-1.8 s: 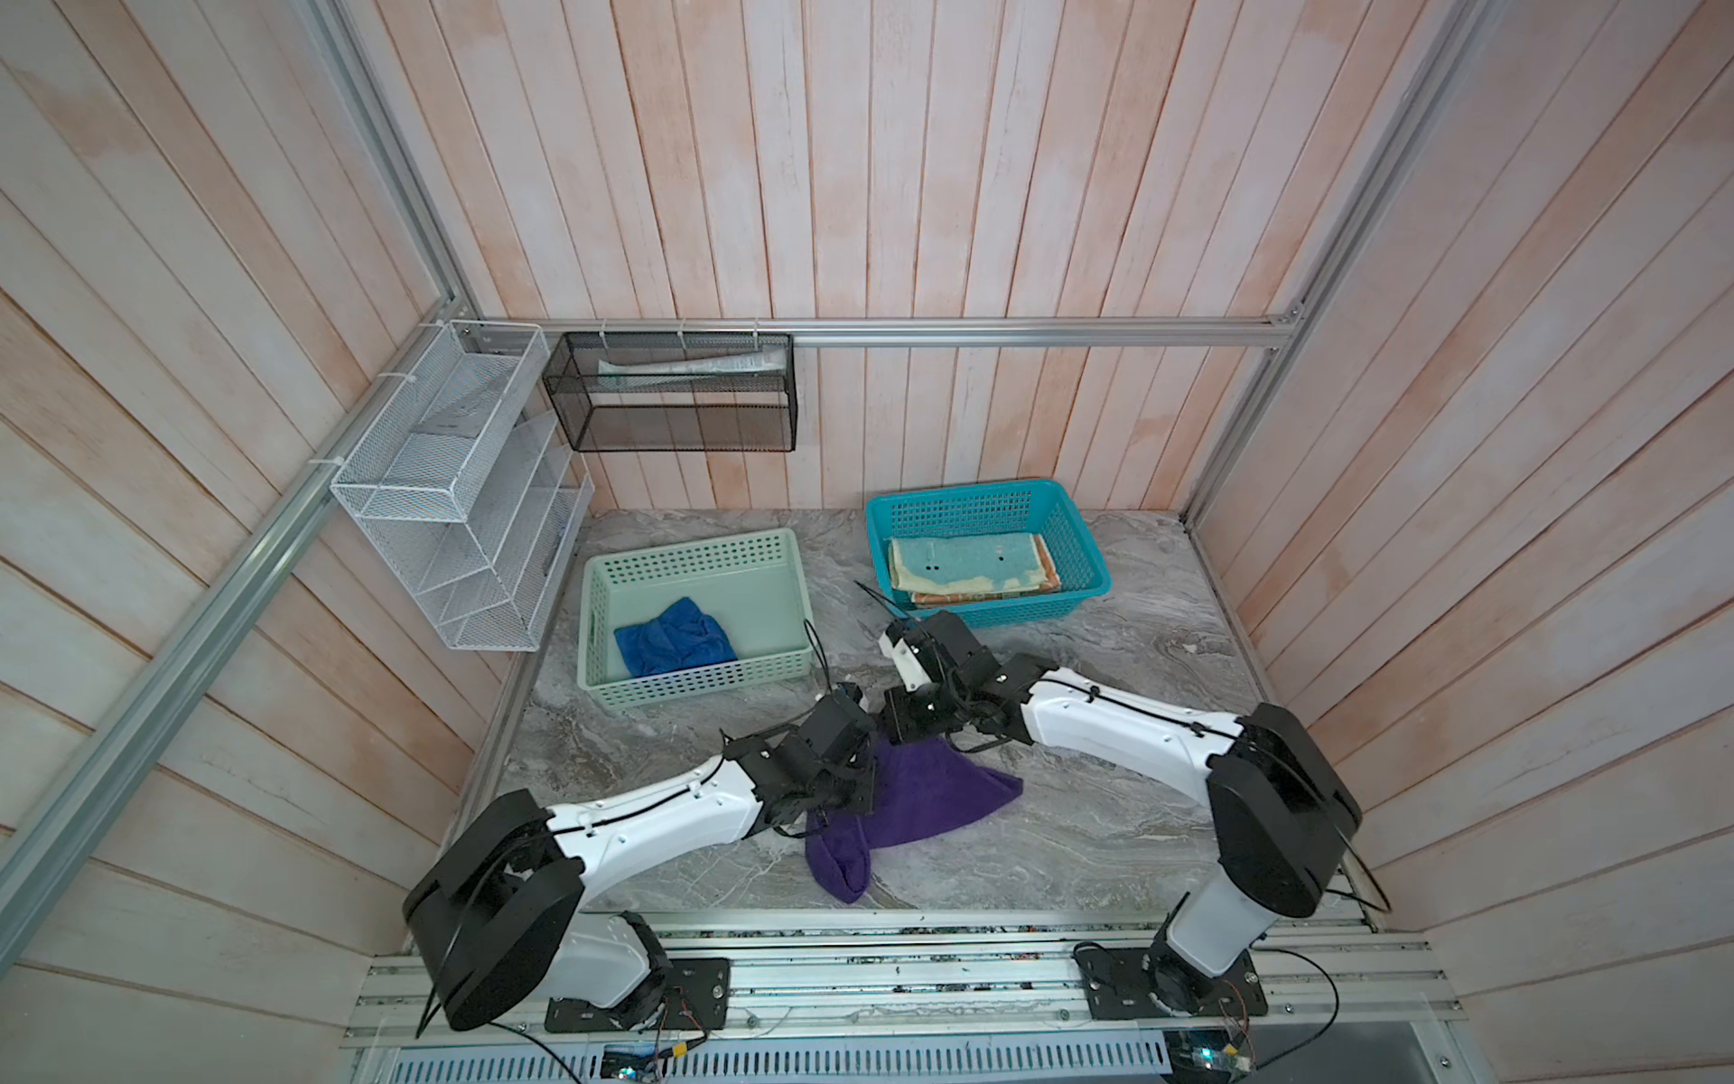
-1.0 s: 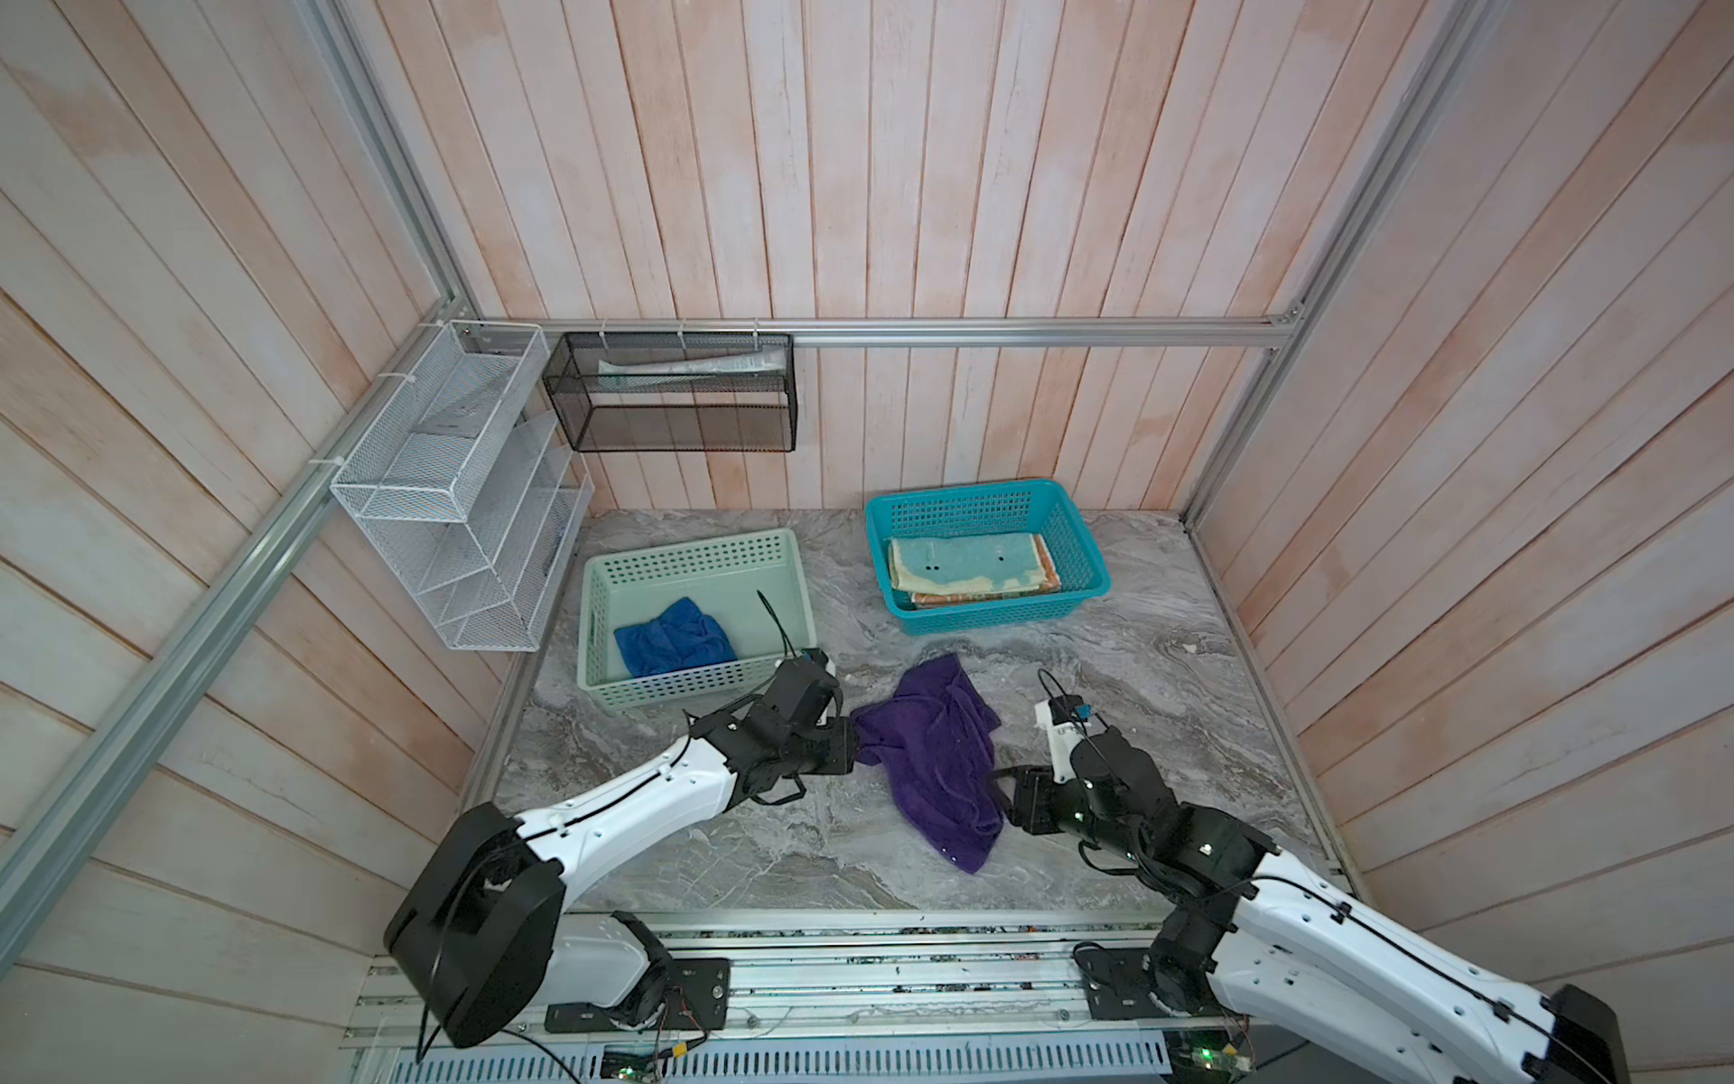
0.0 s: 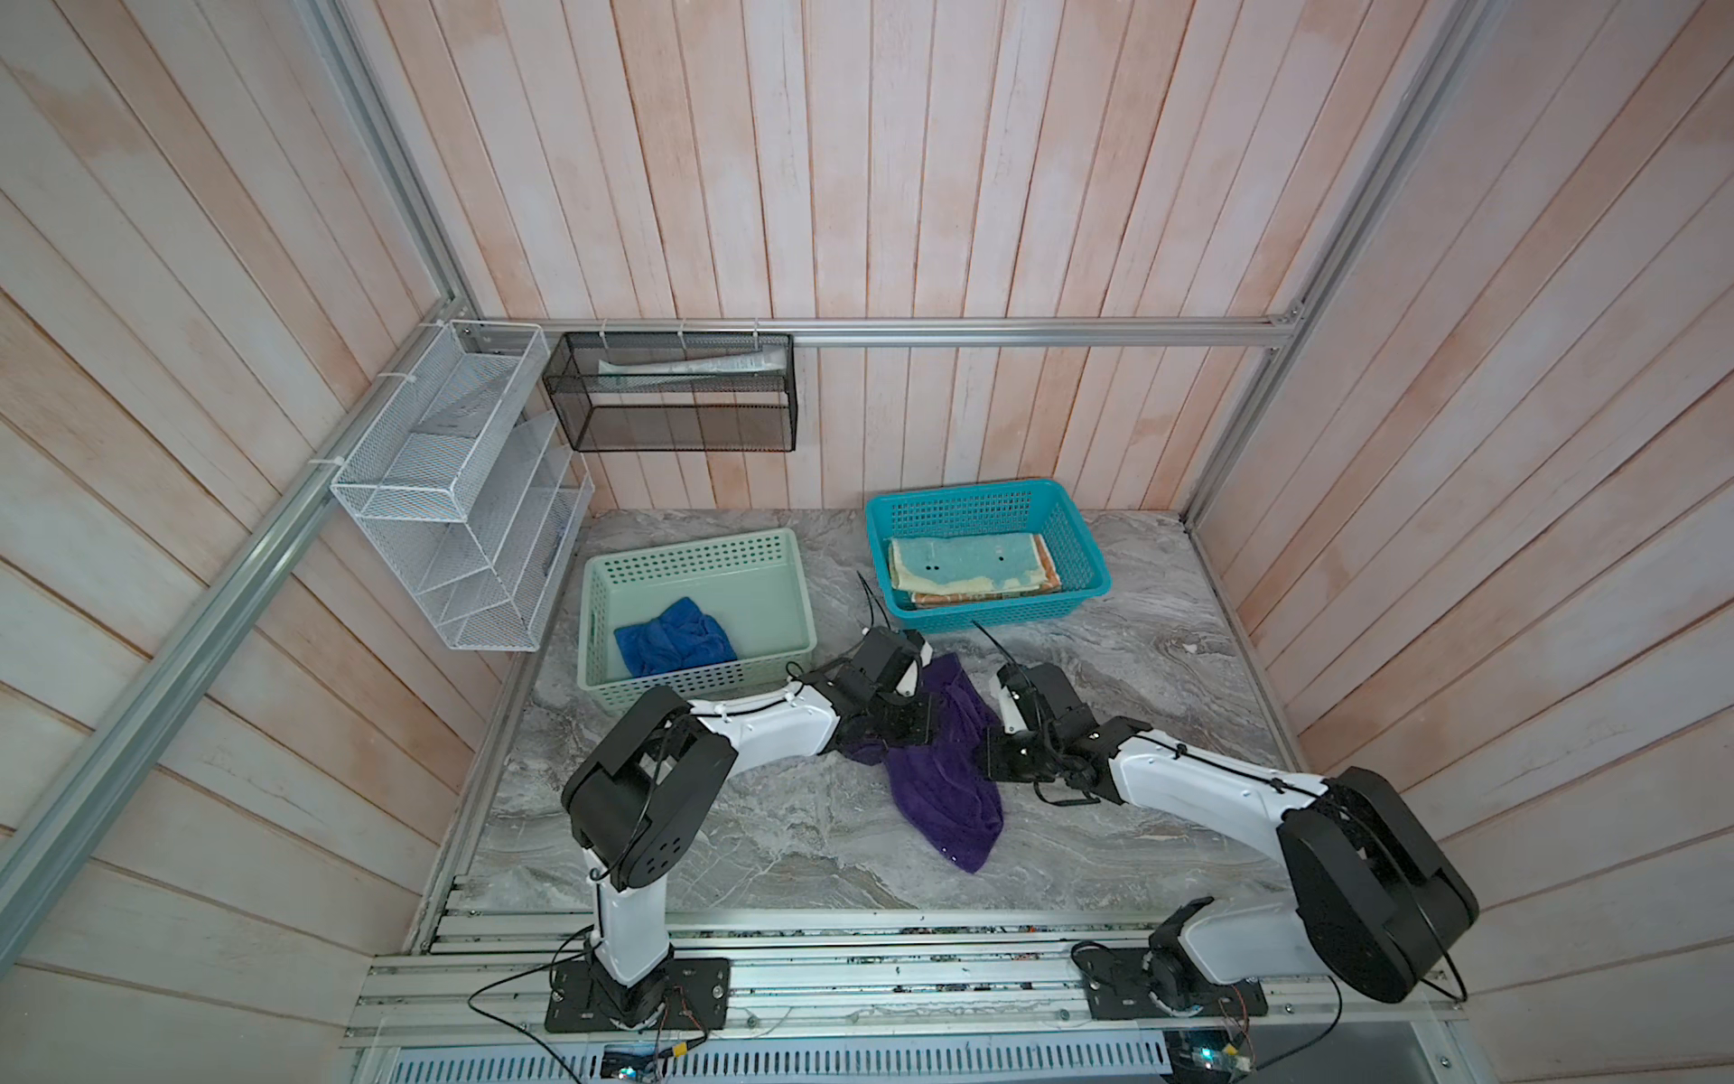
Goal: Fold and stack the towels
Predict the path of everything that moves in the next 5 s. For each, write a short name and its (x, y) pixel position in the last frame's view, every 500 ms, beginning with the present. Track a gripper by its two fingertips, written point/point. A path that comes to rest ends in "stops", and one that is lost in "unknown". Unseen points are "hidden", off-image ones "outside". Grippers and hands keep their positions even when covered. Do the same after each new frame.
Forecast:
purple towel: (937, 751) (927, 756) (883, 778) (884, 778) (863, 778) (830, 800) (818, 808) (818, 808) (831, 806) (847, 805) (849, 806)
left gripper: (927, 740)/(929, 724) (821, 743)/(821, 732) (703, 792)/(707, 780) (738, 777)/(745, 762) (856, 761)/(859, 744) (805, 798)/(808, 782) (830, 745)/(831, 729) (878, 700)/(882, 685) (870, 709)/(874, 695) (851, 724)/(854, 711) (863, 720)/(868, 709)
right gripper: (981, 748)/(986, 772) (1008, 756)/(1008, 770) (1027, 763)/(1027, 774) (1035, 740)/(1036, 751) (1006, 714)/(1008, 724) (979, 758)/(980, 768) (974, 774)/(974, 787) (968, 792)/(970, 804) (985, 779)/(986, 789) (1008, 764)/(1009, 775) (1009, 759)/(1011, 770)

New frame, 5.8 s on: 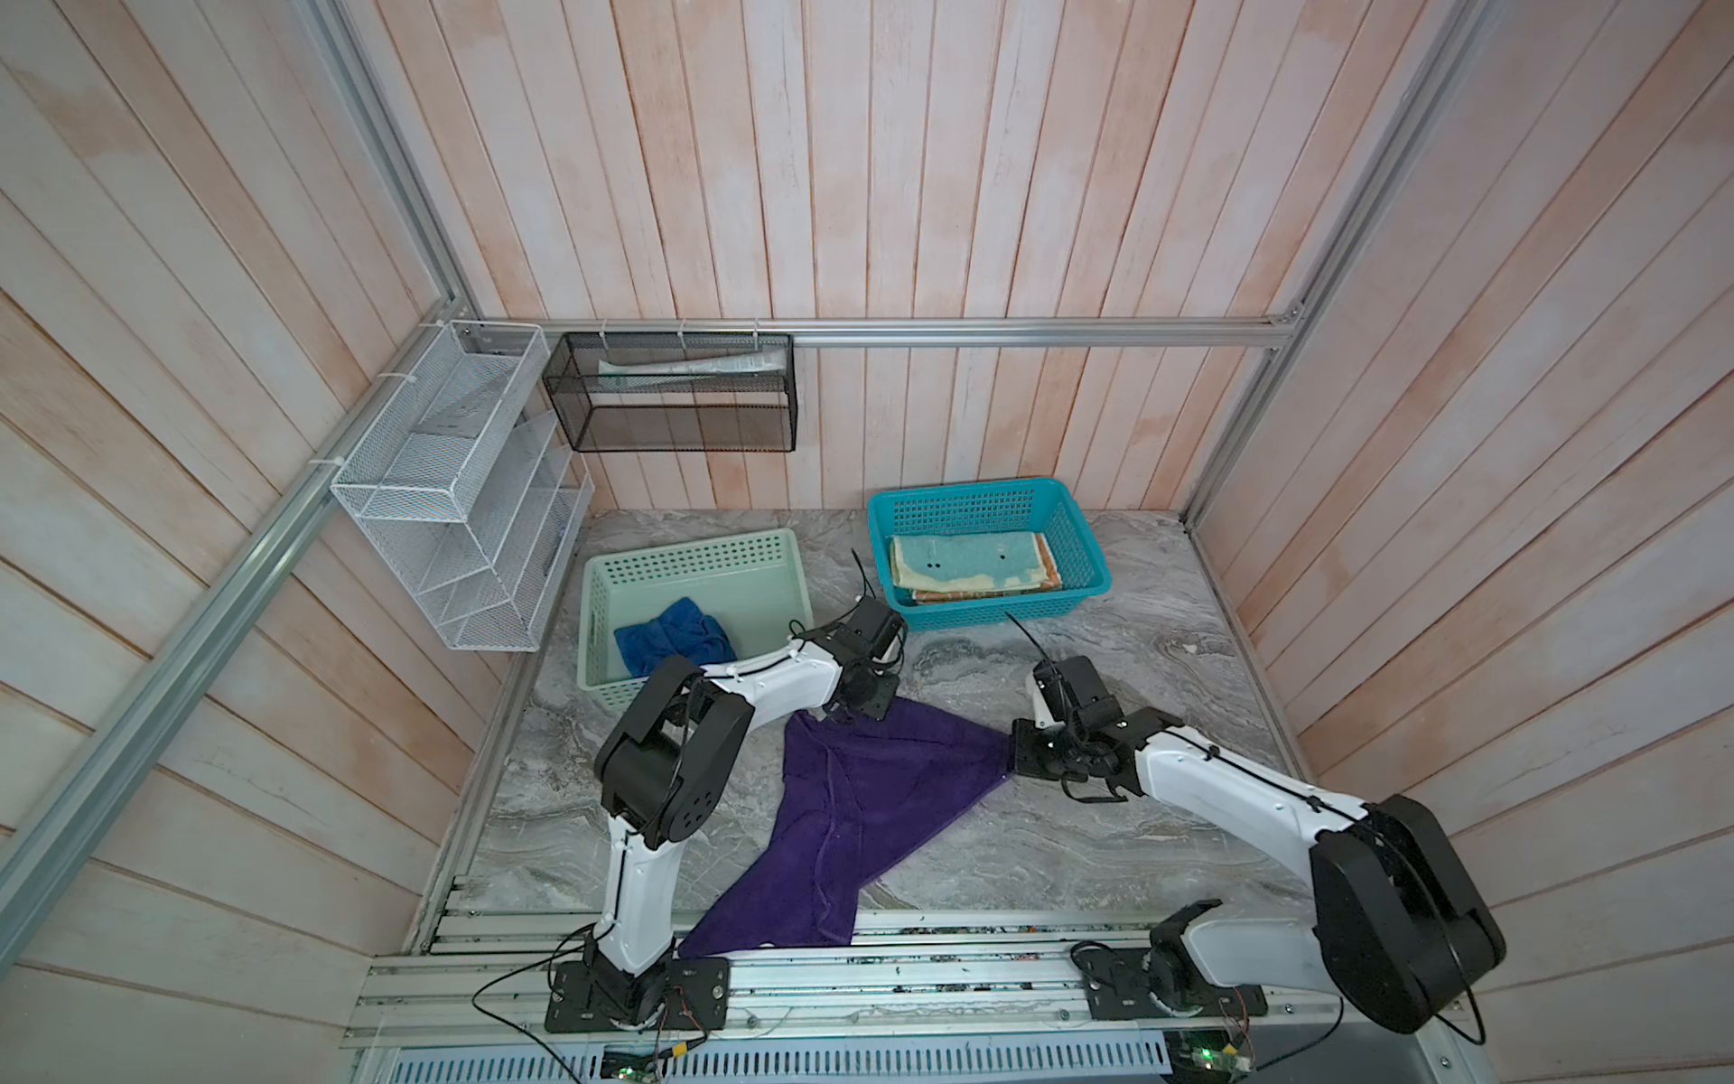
purple towel: (853, 808) (917, 662) (997, 586) (1002, 623) (956, 619) (954, 569) (978, 593) (940, 691) (938, 712) (937, 733) (935, 753)
left gripper: (881, 713)/(889, 705) (872, 581)/(878, 571) (891, 504)/(895, 493) (888, 499)/(891, 488) (851, 502)/(854, 491) (845, 501)/(848, 491) (845, 436)/(848, 425) (837, 518)/(840, 507) (839, 577)/(841, 567) (841, 637)/(842, 628) (843, 696)/(843, 688)
right gripper: (1011, 751)/(1013, 762) (1076, 606)/(1075, 617) (1198, 483)/(1195, 494) (1207, 468)/(1204, 479) (1134, 488)/(1132, 499) (1154, 472)/(1152, 482) (1225, 409)/(1222, 420) (1084, 509)/(1081, 520) (1073, 560)/(1071, 571) (1062, 611)/(1061, 621) (1051, 661)/(1051, 672)

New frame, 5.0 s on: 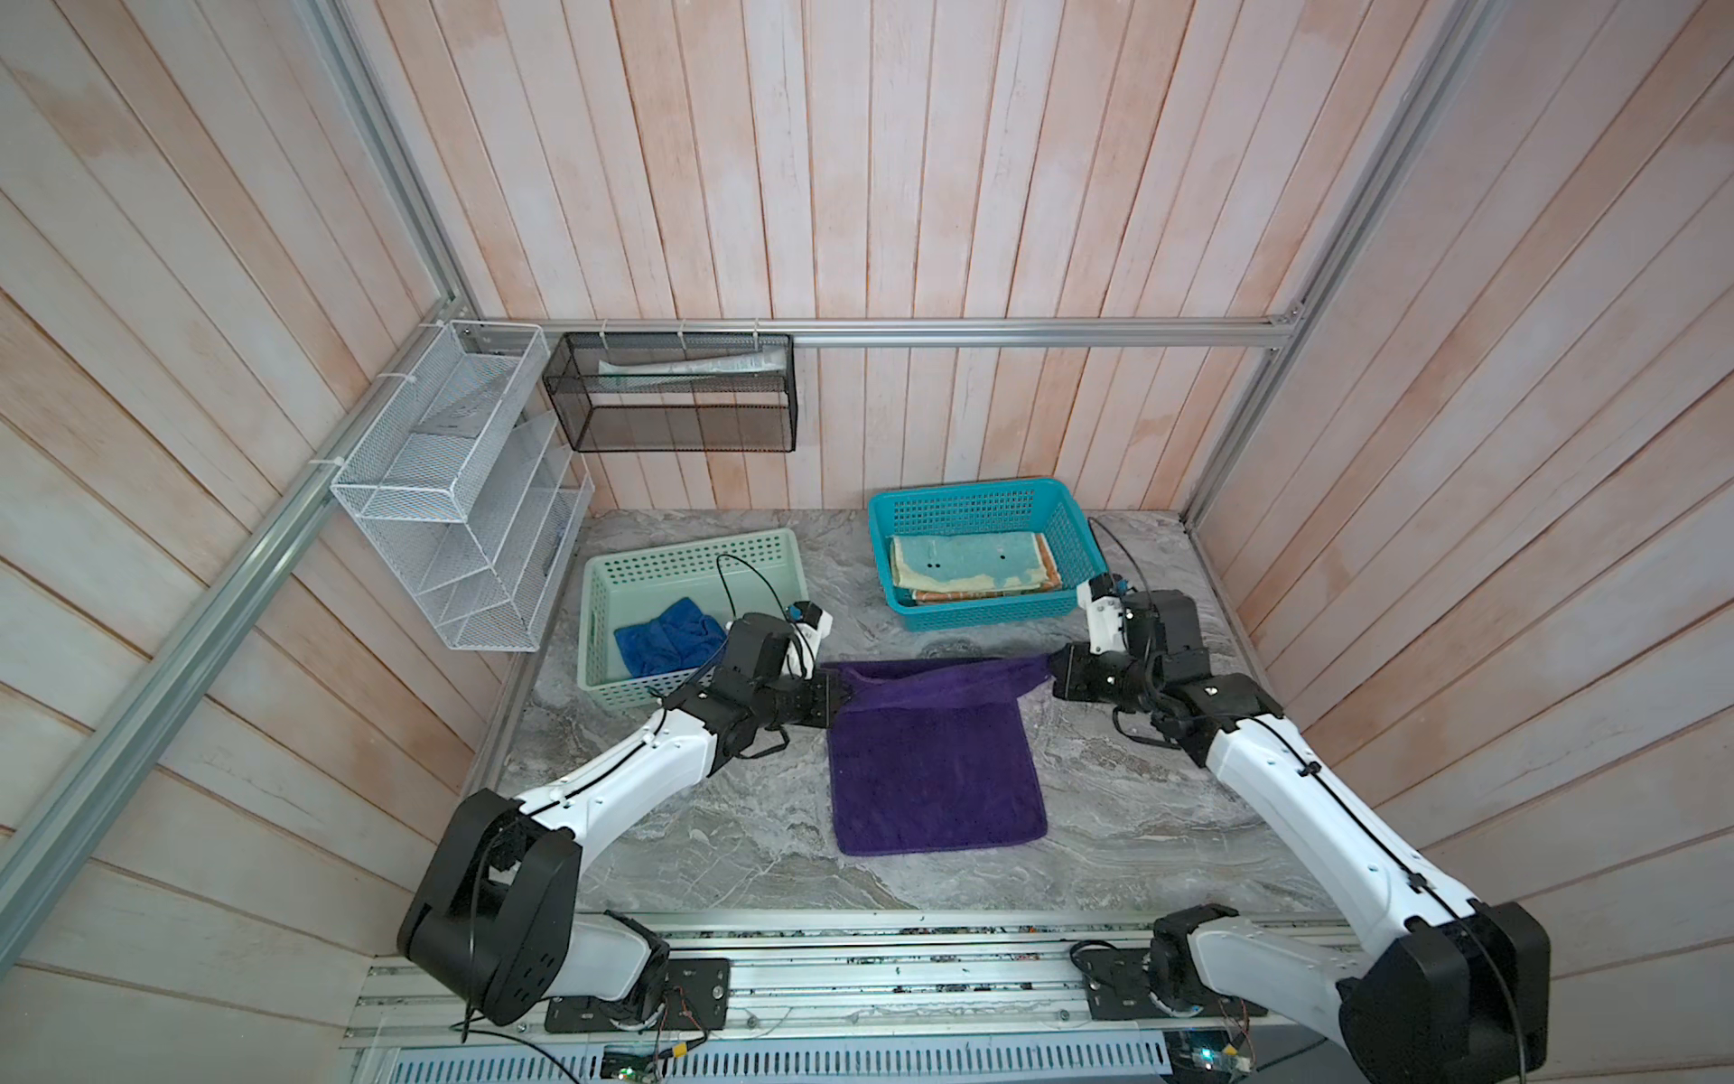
purple towel: (935, 753) (934, 755) (933, 757) (932, 759) (922, 759) (913, 759) (914, 768) (915, 780) stops
left gripper: (843, 696)/(843, 688) (841, 724)/(841, 715) (839, 751)/(839, 743) (839, 777)/(839, 769) (831, 769)/(831, 761) (820, 770)/(820, 762) (821, 792)/(821, 783) (824, 808)/(824, 798) (828, 819)/(828, 808) (835, 810)/(837, 794) (816, 851)/(818, 832)
right gripper: (1051, 661)/(1051, 672) (1045, 698)/(1045, 709) (1040, 735)/(1040, 746) (1027, 777)/(1027, 788) (1019, 772)/(1019, 783) (1016, 767)/(1016, 778) (1008, 792)/(1009, 803) (999, 814)/(1001, 825) (991, 833)/(994, 844) (989, 837)/(994, 848) (951, 905)/(956, 921)

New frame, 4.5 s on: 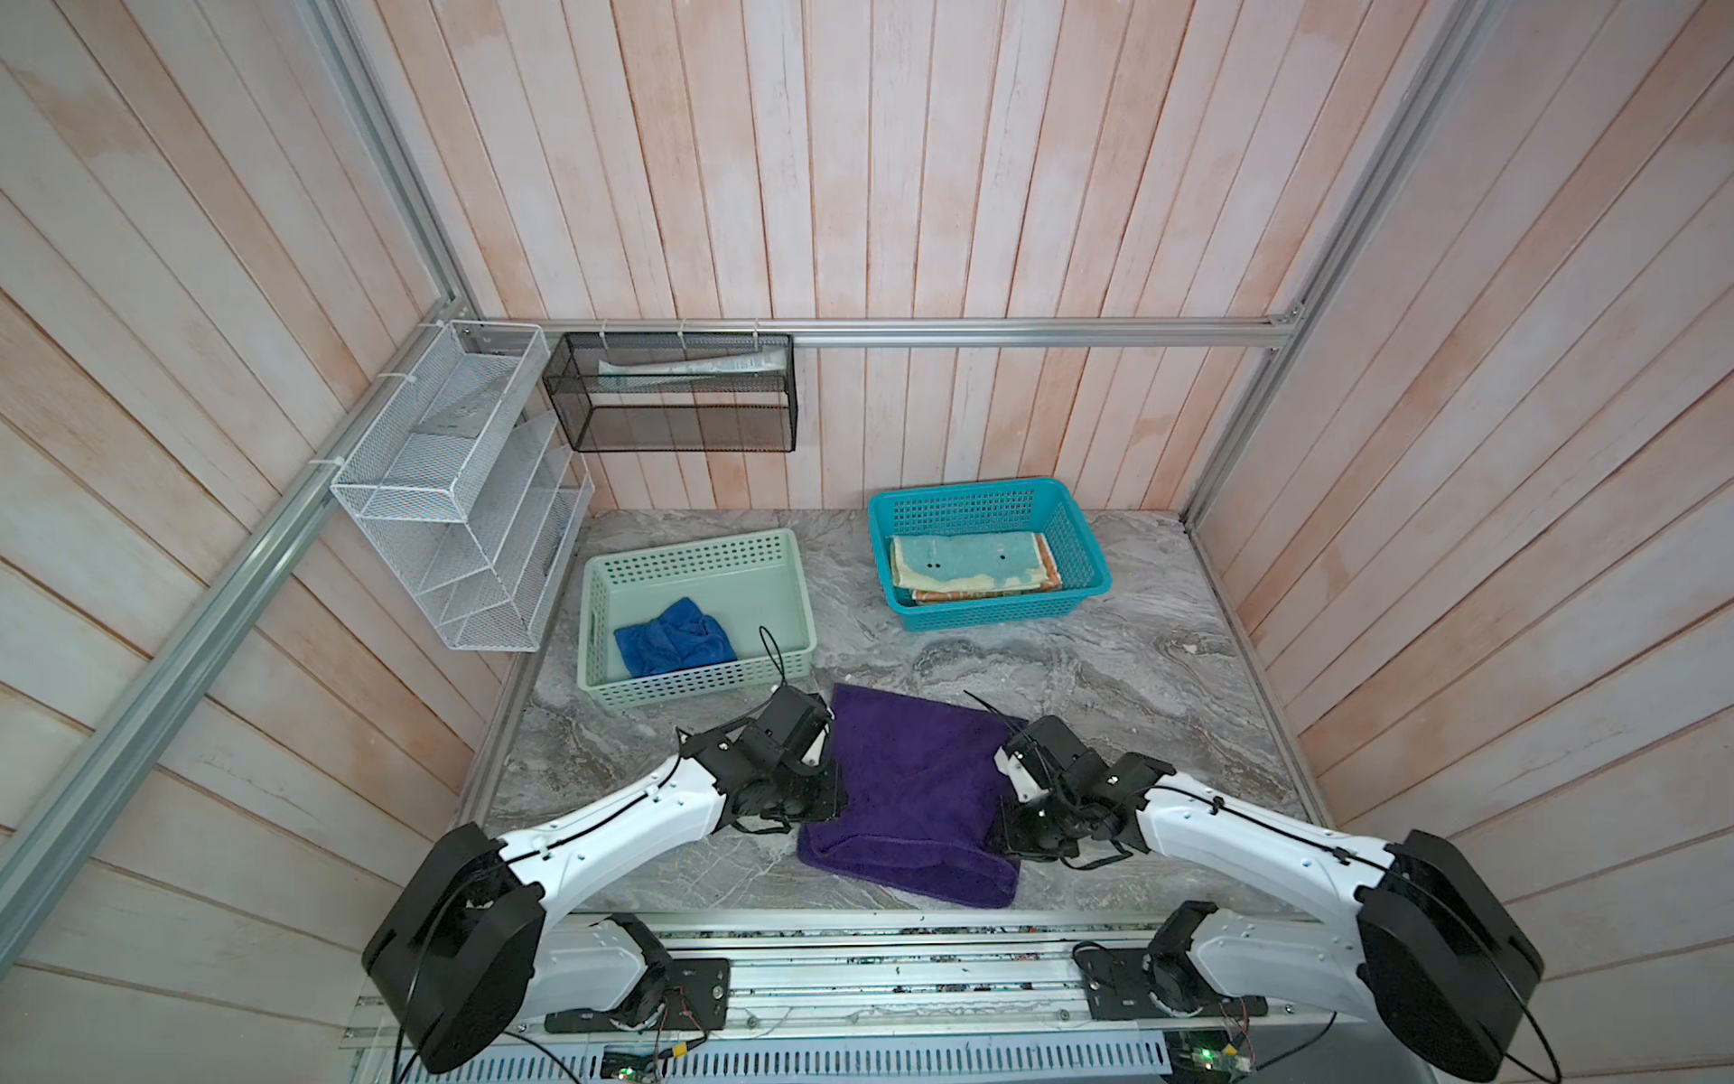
purple towel: (916, 791) (916, 791) (916, 797) (916, 797) (916, 797) (916, 768) (943, 683) (960, 726) (941, 789) (932, 767) (932, 788)
left gripper: (835, 810)/(837, 794) (816, 851)/(818, 832) (818, 827)/(821, 809) (831, 774)/(833, 759) (843, 720)/(846, 710) (845, 664)/(847, 656) (837, 625)/(838, 617) (843, 644)/(844, 636) (838, 679)/(838, 670) (835, 667)/(835, 659) (835, 736)/(835, 728)
right gripper: (989, 837)/(994, 848) (951, 905)/(956, 921) (993, 784)/(999, 802) (1002, 758)/(1006, 774) (1011, 733)/(1014, 746) (1024, 696)/(1025, 707) (1071, 649)/(1070, 658) (1097, 664)/(1096, 674) (1063, 697)/(1063, 708) (1040, 683)/(1040, 694) (1048, 731)/(1048, 742)

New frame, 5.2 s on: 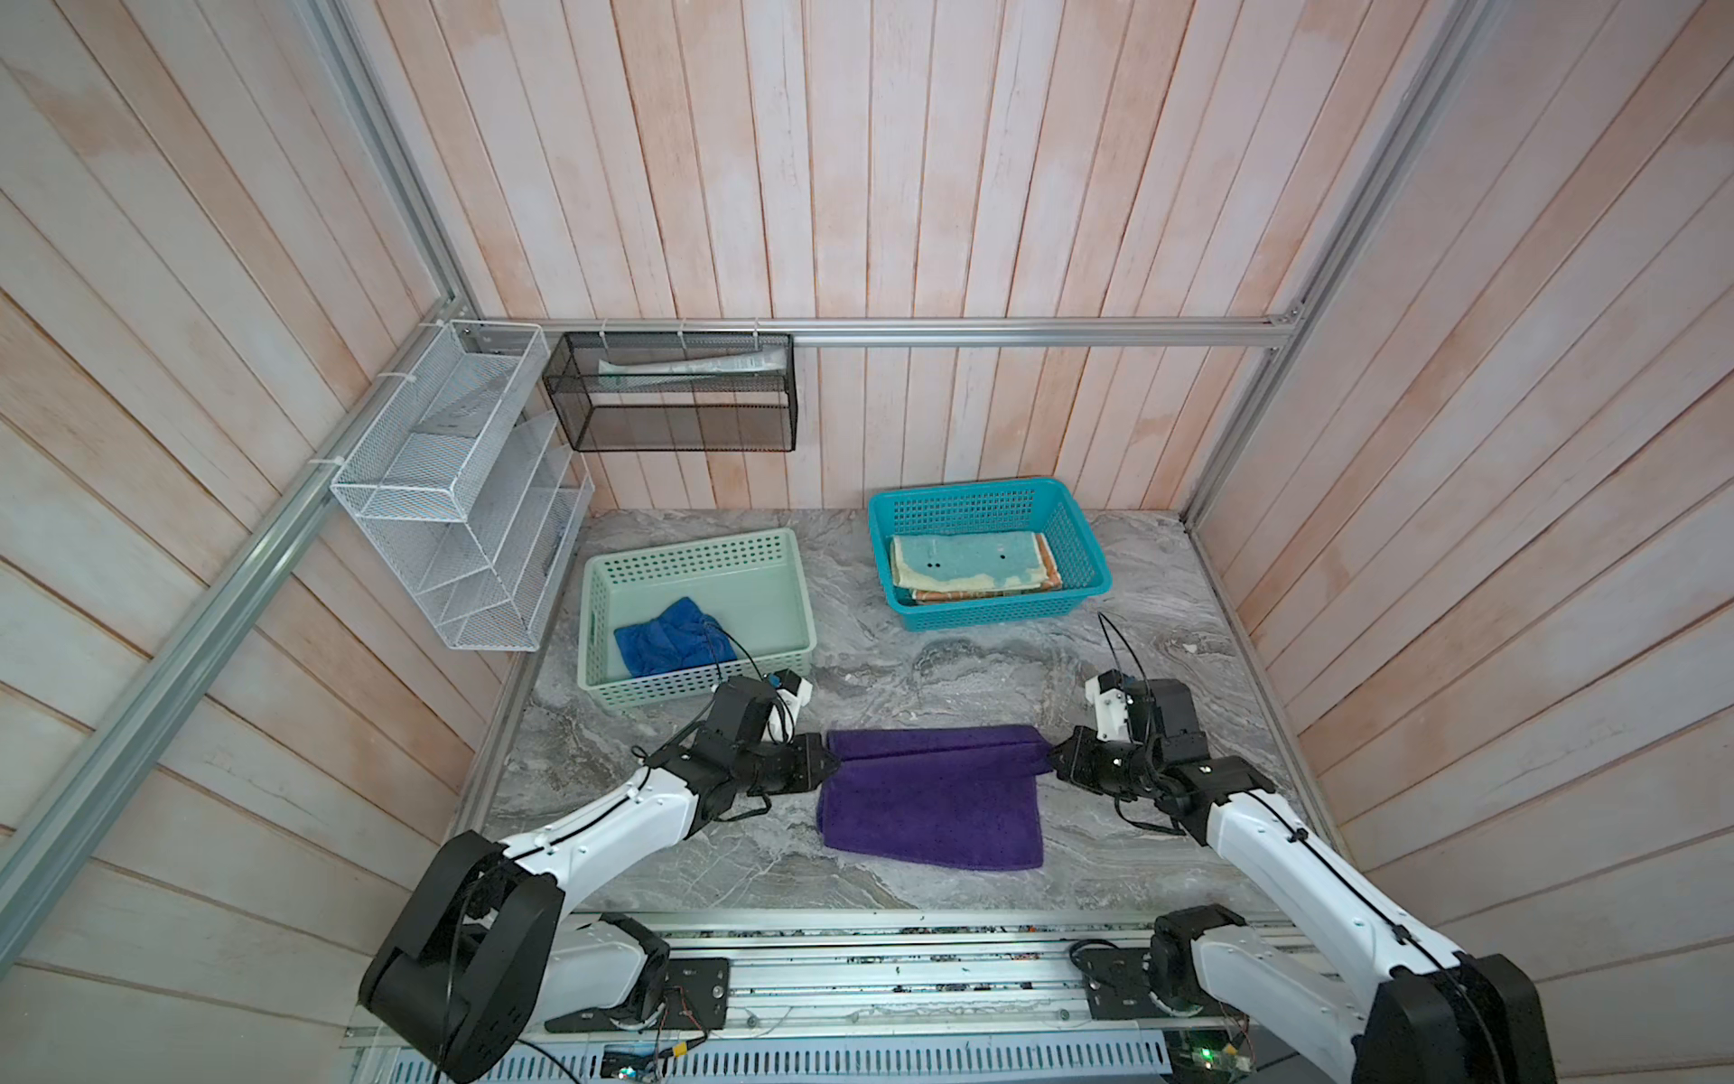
left gripper: (835, 764)/(835, 756) (826, 782)/(829, 770) (813, 821)/(821, 797) (821, 802)/(826, 775) (826, 821)/(832, 802) (821, 818)/(824, 802) (820, 812)/(823, 794) (817, 815)/(821, 794) (866, 824)/(872, 804) (942, 837)/(949, 820) (950, 837)/(958, 822)
right gripper: (1051, 751)/(1051, 762) (1044, 784)/(1049, 798) (1040, 813)/(1057, 835) (1021, 805)/(1035, 827) (1019, 824)/(1030, 840) (1027, 821)/(1035, 837) (1033, 807)/(1039, 828) (1037, 814)/(1042, 837) (1025, 808)/(1033, 831) (1005, 797)/(1017, 817) (998, 798)/(1008, 813)

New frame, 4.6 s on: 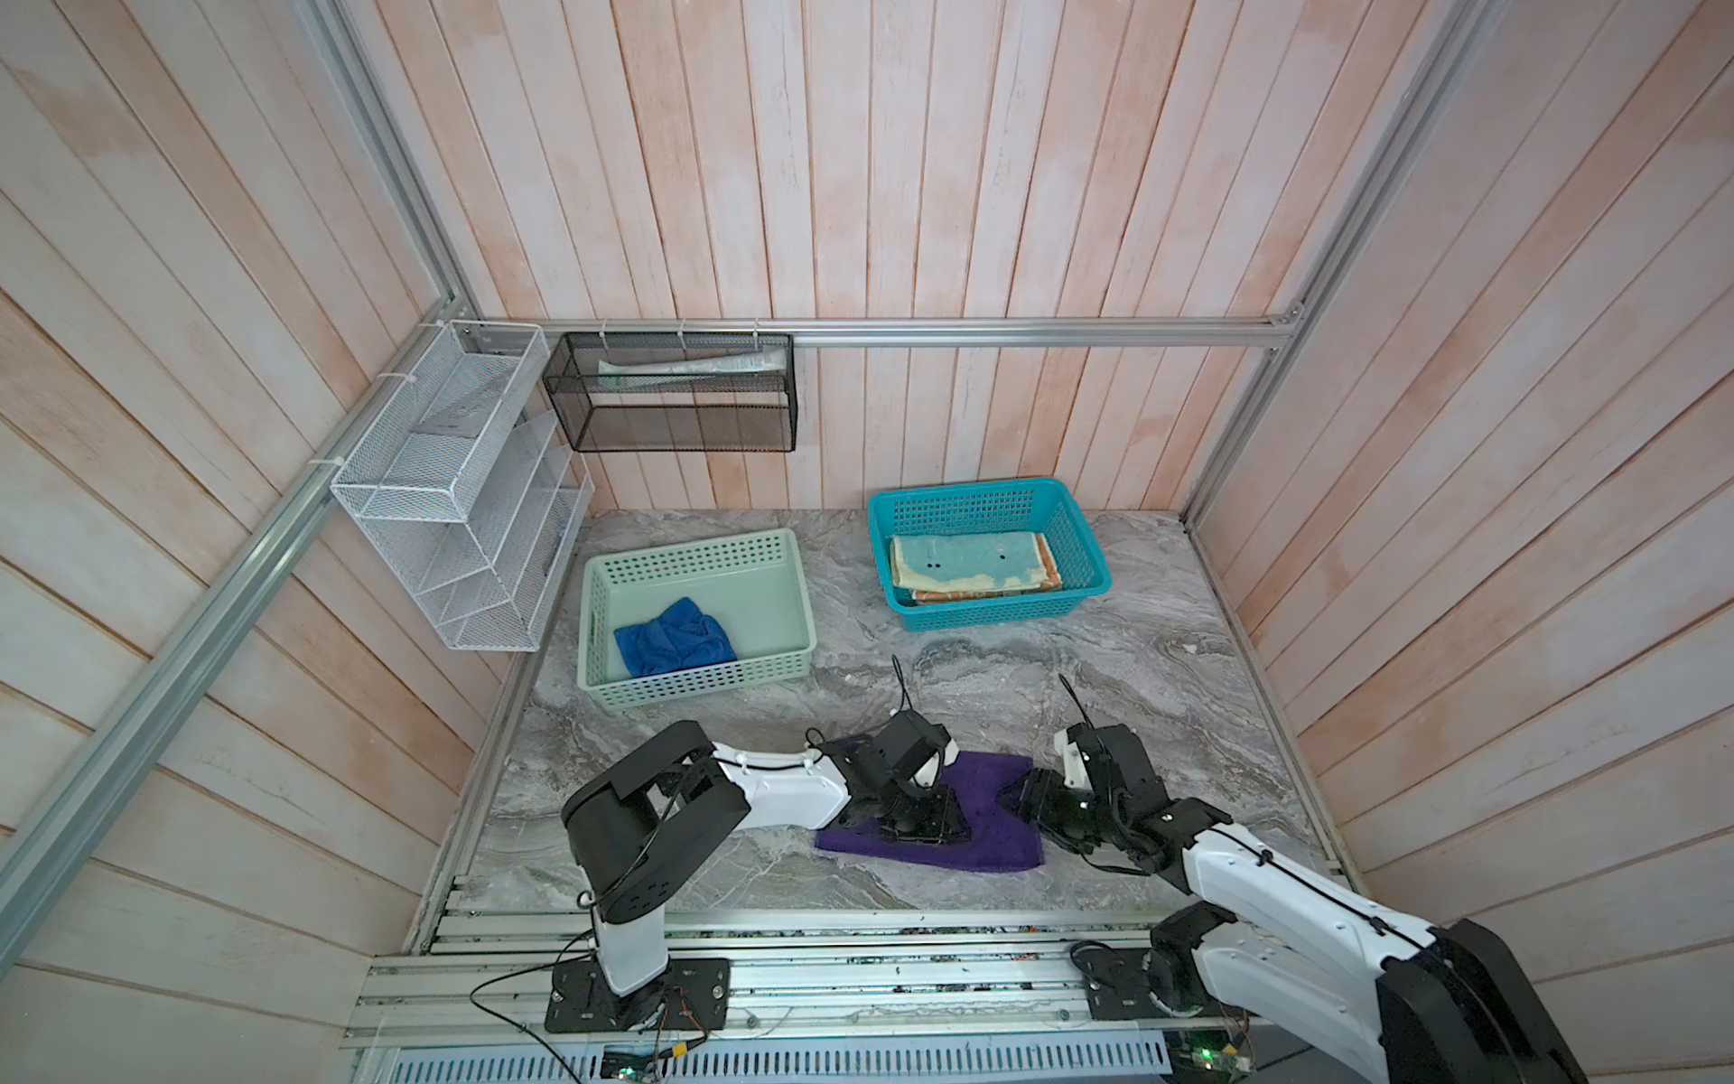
purple towel: (929, 808) (925, 805) (934, 708) (933, 638) (924, 630) (933, 672) (927, 636) (892, 563) (910, 560) (954, 587) (976, 603)
teal plastic basket with folded towels: (986, 550) (986, 550) (986, 550) (992, 544) (1002, 553) (1013, 611) (1020, 627) (1020, 621) (1027, 621) (1039, 626) (1047, 629)
left gripper: (962, 840)/(970, 824) (945, 835)/(953, 821) (879, 781)/(889, 762) (846, 765)/(857, 746) (843, 768)/(854, 752) (847, 763)/(857, 747) (848, 758)/(859, 744) (843, 758)/(853, 744) (842, 760)/(852, 746) (844, 761)/(855, 747) (876, 711)/(885, 697)
right gripper: (1000, 794)/(1013, 813) (997, 799)/(1006, 813) (972, 659)/(977, 670) (965, 579)/(969, 590) (974, 586)/(980, 597) (978, 608)/(984, 619) (948, 569)/(954, 580) (919, 507)/(923, 519) (954, 523)/(958, 536) (1012, 579)/(1017, 593) (1038, 615)/(1045, 632)

